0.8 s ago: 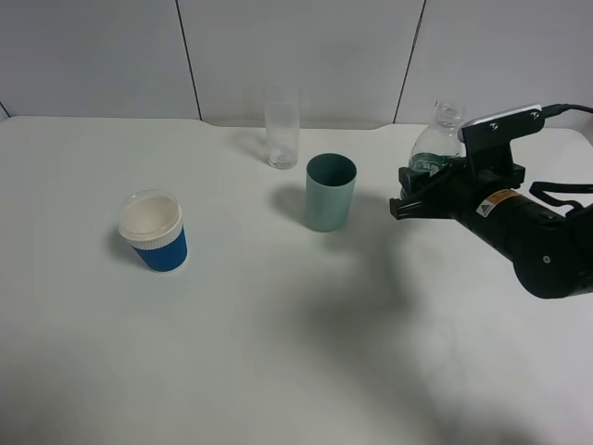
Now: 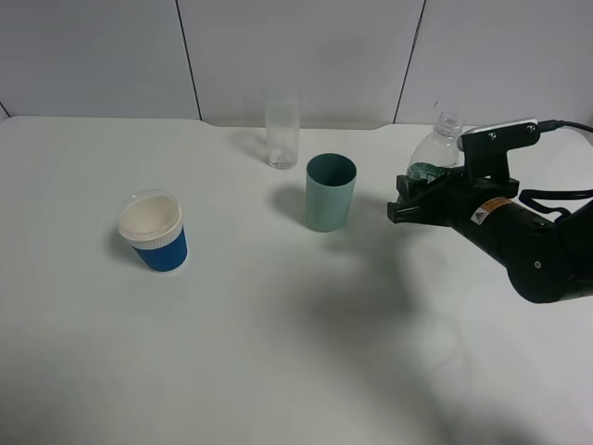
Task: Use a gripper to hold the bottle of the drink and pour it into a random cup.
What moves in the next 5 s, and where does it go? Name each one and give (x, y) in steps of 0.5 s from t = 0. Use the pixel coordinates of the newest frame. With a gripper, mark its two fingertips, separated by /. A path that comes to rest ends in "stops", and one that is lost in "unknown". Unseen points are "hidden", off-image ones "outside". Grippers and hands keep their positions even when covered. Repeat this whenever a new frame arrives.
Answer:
clear plastic bottle with green label: (432, 167) (432, 172) (434, 177) (433, 186) (429, 189) (433, 194) stops
black gripper: (400, 179)/(447, 178) (399, 182)/(446, 182) (402, 187)/(448, 186) (404, 196)/(449, 193) (403, 200)/(447, 194) (397, 200)/(455, 193) (402, 180)/(465, 169) (410, 155)/(474, 140) (425, 126)/(495, 107) (477, 83)/(560, 63) outside

